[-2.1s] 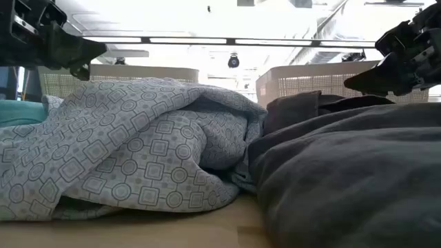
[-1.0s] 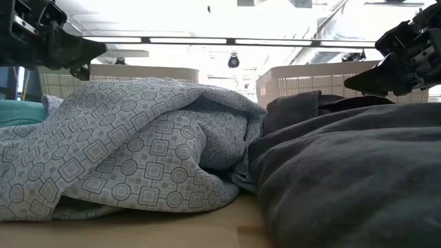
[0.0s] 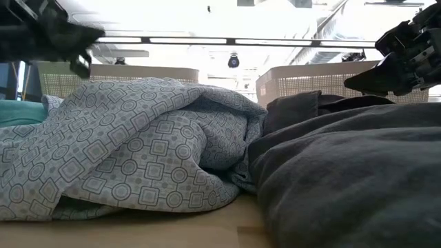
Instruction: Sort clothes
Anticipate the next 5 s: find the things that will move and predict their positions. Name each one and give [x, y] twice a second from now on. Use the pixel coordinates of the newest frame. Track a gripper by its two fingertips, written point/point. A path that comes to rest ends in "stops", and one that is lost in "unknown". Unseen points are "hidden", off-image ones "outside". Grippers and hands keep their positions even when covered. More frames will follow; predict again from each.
teal shirt: [21, 124] [21, 124] [21, 124] [21, 124] [21, 127] [39, 97] [73, 49] [122, 16] [135, 43] hidden hidden
robot's left gripper: [102, 29]/[102, 29] outside [32, 5]/[15, 0] [41, 80]/outside [69, 159]/[31, 170] [52, 169]/[49, 170] outside outside [155, 41]/[157, 42] [148, 72]/[152, 75] outside

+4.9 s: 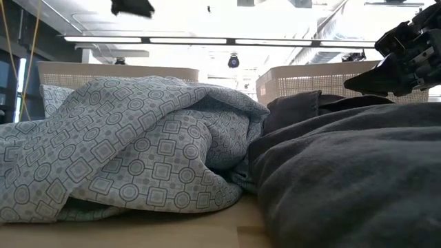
black garment: hidden hidden hidden hidden hidden hidden hidden hidden [311, 15] [332, 32] hidden
robot's left gripper: [151, 14]/[153, 9] outside [147, 5]/[144, 1] [145, 4]/outside [158, 12]/[156, 8] [166, 12]/[166, 9] [166, 24]/[166, 21] [168, 34]/[168, 32] stops
robot's right gripper: [345, 87]/[345, 87] [345, 87]/[345, 87] [344, 84]/[344, 84] outside outside [432, 71]/[428, 76] outside outside outside outside [328, 76]/[330, 74]

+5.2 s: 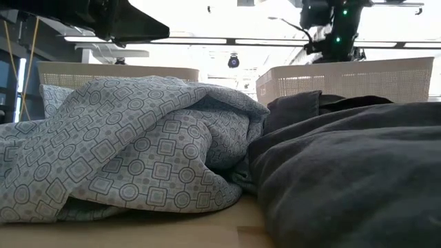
light grey patterned garment: [132, 151] [132, 151] [132, 151] [132, 151] [132, 151] [131, 152] [129, 156] [126, 142] [121, 100] [150, 40] hidden
robot's left gripper: [169, 33]/[168, 31] [169, 33]/[168, 31] [169, 32]/[168, 30] [172, 5]/[171, 1] [221, 25]/[220, 22] [218, 82]/[208, 76] [210, 177]/[189, 190] [152, 175]/[148, 174] outside outside outside
robot's right gripper: [329, 91]/[333, 88] [322, 64]/[327, 64] [316, 2]/[317, 7] [376, 46]/[368, 55] [390, 102]/[381, 108] [368, 98]/[363, 101] [360, 97]/[356, 101] [358, 95]/[355, 99] [351, 95]/[349, 98] [346, 91]/[345, 94] [335, 94]/[336, 97]

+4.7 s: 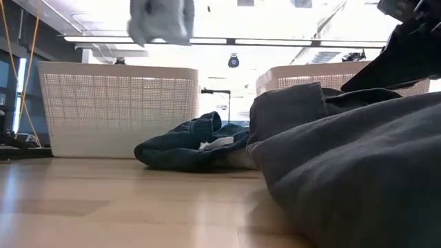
robot's left gripper: outside outside [148, 75]/[149, 76] [147, 124]/[149, 126] [152, 82]/[157, 82] [176, 35]/[179, 30] [186, 38]/[187, 32] [185, 53]/[186, 47] [194, 43]/[195, 35] [205, 39]/[204, 30] [224, 57]/[225, 50]
robot's right gripper: [340, 93]/[340, 95] [335, 94]/[336, 97] [335, 94]/[336, 97] [335, 94]/[336, 97] [361, 45]/[354, 51] outside outside outside outside outside [364, 33]/[365, 33]

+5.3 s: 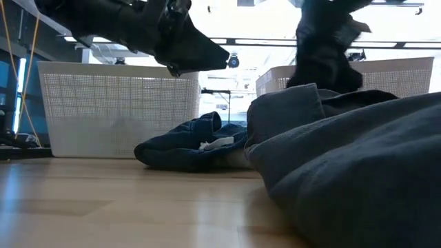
black garment: [327, 47] [330, 42] [327, 74] hidden hidden hidden hidden hidden hidden hidden hidden
robot's left gripper: [226, 63]/[227, 56] [226, 62]/[227, 56] [227, 59]/[228, 52] [227, 59]/[228, 52] [227, 60]/[228, 52] [227, 60]/[228, 52] [226, 60]/[229, 54] [217, 33]/[223, 32] [278, 77]/[281, 76] [291, 123]/[302, 125] [284, 167]/[292, 169]
robot's right gripper: [321, 21]/[321, 20] [332, 16]/[333, 16] [326, 81]/[326, 81] [321, 95]/[329, 93] [308, 70]/[316, 72] [295, 35]/[299, 39] [303, 5]/[292, 27] [278, 29]/[272, 45] outside outside outside

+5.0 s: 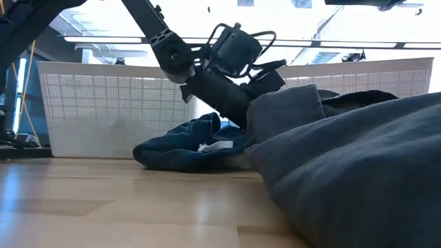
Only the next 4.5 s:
white fluffy garment: [258, 156] [242, 115] [225, 74] [198, 39] [164, 45] [152, 77] hidden hidden hidden hidden
blue jeans: [195, 146] [186, 149] [177, 152] stops
robot's left gripper: [284, 167]/[292, 169] [288, 119]/[289, 119] outside outside outside [155, 99]/[155, 99] [151, 122]/[152, 122] [165, 63]/[168, 64] [151, 118]/[153, 119] [167, 77]/[168, 77]
robot's right gripper: outside outside/[325, 1] outside/[325, 12] [322, 26]/[319, 36] [310, 34]/[311, 42] [310, 36]/[310, 45] [309, 37]/[309, 45] [309, 36]/[309, 45] [310, 37]/[309, 45] [306, 41]/[306, 49]

